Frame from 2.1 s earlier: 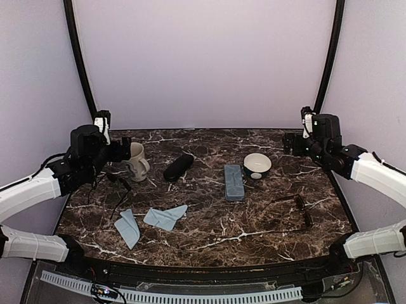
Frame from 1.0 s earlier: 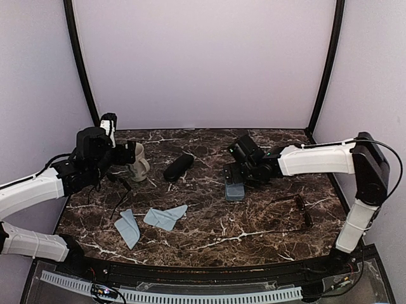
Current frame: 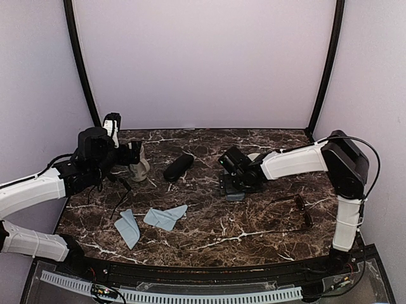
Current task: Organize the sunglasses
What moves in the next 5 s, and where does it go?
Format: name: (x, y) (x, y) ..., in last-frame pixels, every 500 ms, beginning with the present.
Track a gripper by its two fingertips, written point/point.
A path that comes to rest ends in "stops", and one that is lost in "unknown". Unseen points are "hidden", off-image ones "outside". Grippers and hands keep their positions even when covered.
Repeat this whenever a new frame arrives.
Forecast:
grey glasses case with green lining: (234, 182) (234, 183) (228, 183) (205, 173) (198, 173) (195, 174) (193, 175) (193, 175) (193, 176) (194, 179) (195, 182)
robot's left gripper: (115, 141)/(141, 143) (121, 142)/(146, 144) (154, 161)/(171, 172) (183, 172)/(186, 186) (191, 169)/(189, 184) (193, 165)/(191, 179) (192, 163)/(189, 177) (190, 163)/(188, 176) (190, 165)/(188, 177) (191, 170)/(190, 183) (190, 172)/(189, 187)
robot's right gripper: (224, 186)/(245, 184) (225, 186)/(242, 184) (224, 189)/(238, 181) (210, 180)/(217, 172) (204, 181)/(209, 174) (202, 183)/(205, 175) (201, 184)/(203, 176) (200, 182)/(201, 174) (197, 184)/(200, 174) (194, 186)/(196, 178) (199, 183)/(199, 177)

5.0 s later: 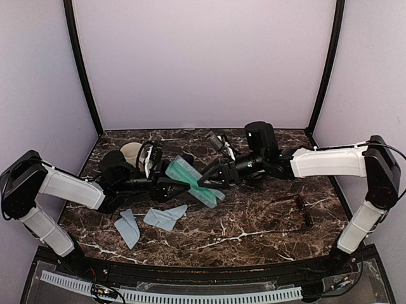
grey glasses case with green lining: (195, 182) (197, 182) (200, 181) (202, 181) (203, 182) (207, 182) (211, 183) (219, 187) (217, 195) stops
robot's left gripper: (190, 172)/(189, 188) (189, 182)/(187, 197) (192, 180)/(192, 194) (193, 181)/(193, 194) (194, 183)/(195, 194) (195, 182)/(196, 192) (193, 178)/(198, 191) (174, 174)/(187, 184) (152, 168)/(172, 173) (149, 168)/(169, 173) (147, 169)/(167, 173)
robot's right gripper: (200, 183)/(199, 177) (208, 173)/(213, 169) (207, 178)/(213, 170) (207, 176)/(212, 170) (211, 175)/(212, 172) (213, 173)/(214, 171) (219, 174)/(220, 172) (226, 178)/(228, 176) (222, 182)/(223, 179) (221, 184)/(222, 181) (219, 190)/(221, 182)

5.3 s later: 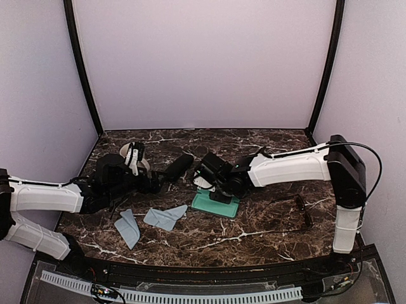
light blue cleaning cloth: (166, 217) (166, 217) (166, 217) (166, 217) (166, 217) (166, 217) (166, 217) (166, 217) (168, 218) (178, 222) (183, 227)
robot's left gripper: (146, 170)/(167, 174) (141, 180)/(160, 185) (148, 202)/(157, 205) (140, 213)/(150, 216) (155, 216)/(163, 219) (164, 222)/(171, 226) (170, 224)/(176, 228) (170, 226)/(175, 229) (172, 229)/(172, 229) (177, 221)/(177, 221) (184, 220)/(184, 220)
robot's right gripper: (218, 192)/(221, 181) (206, 186)/(215, 166) (188, 197)/(196, 185) (186, 204)/(193, 194) (186, 208)/(194, 200) (188, 210)/(195, 202) (190, 211)/(197, 203) (190, 211)/(197, 203) (190, 211)/(197, 203) (196, 208)/(203, 201) (203, 204)/(209, 197)

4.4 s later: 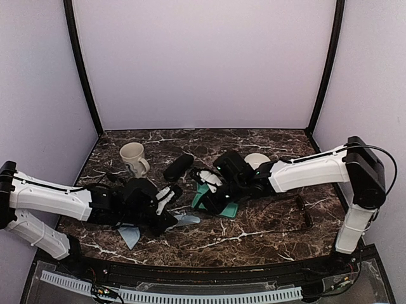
light blue cleaning cloth: (178, 222) (183, 227) (187, 229) (188, 224) (187, 217) (177, 204) (192, 230) (190, 230) stops
robot's left gripper: (176, 221)/(177, 222) (183, 220)/(184, 220) (188, 214)/(188, 214) (189, 212)/(190, 212) (184, 202)/(184, 202) (181, 196)/(181, 196) (190, 242)/(193, 247) (178, 225)/(186, 232) (167, 227)/(174, 232) (167, 233)/(173, 237) (169, 235)/(171, 236)
robot's right gripper: (196, 209)/(203, 202) (202, 203)/(209, 196) (206, 217)/(212, 208) (203, 226)/(211, 218) (198, 227)/(206, 220) (205, 208)/(213, 201) (213, 206)/(221, 199) (212, 211)/(220, 204) (207, 217)/(214, 211) stops

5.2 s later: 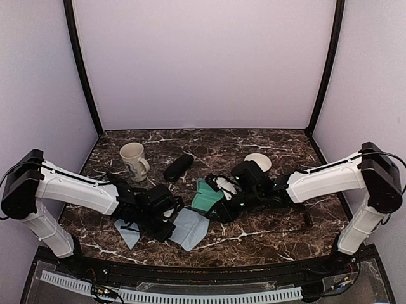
light blue cleaning cloth: (188, 229) (187, 231) (187, 232) (187, 232) (187, 232) (187, 232) (187, 232) (189, 230) (197, 221) (201, 218) (202, 219)
robot's left gripper: (169, 235)/(170, 236) (165, 237)/(165, 237) (166, 236)/(166, 236) (167, 236)/(167, 236) (166, 236)/(167, 236) (166, 236)/(167, 236) (166, 236)/(167, 236) (168, 232)/(168, 232) (183, 213)/(183, 213) (185, 216)/(185, 217) (184, 218)/(184, 218)
robot's right gripper: (206, 216)/(214, 210) (193, 211)/(200, 206) (179, 212)/(186, 207) (174, 214)/(181, 210) (174, 215)/(180, 210) (174, 216)/(178, 212) (175, 214)/(177, 213) (185, 210)/(186, 210) (199, 198)/(200, 198) (207, 197)/(208, 196) (207, 197)/(207, 197)

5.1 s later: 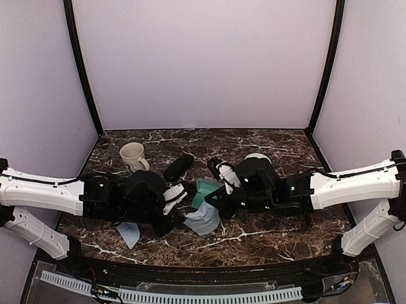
light blue cleaning cloth: (202, 219) (201, 235) (201, 244) (200, 240) stops
robot's left gripper: (184, 219)/(184, 219) (182, 234)/(182, 234) (181, 243)/(181, 243) (179, 229)/(179, 230) (178, 227)/(179, 227) (177, 228)/(177, 228) (177, 229)/(178, 229) (177, 224)/(178, 224) (178, 225)/(178, 225) (179, 227)/(180, 227) (180, 230)/(181, 230)
robot's right gripper: (206, 199)/(206, 199) (202, 216)/(203, 216) (210, 227)/(210, 227) (210, 222)/(211, 222) (208, 220)/(208, 220) stops

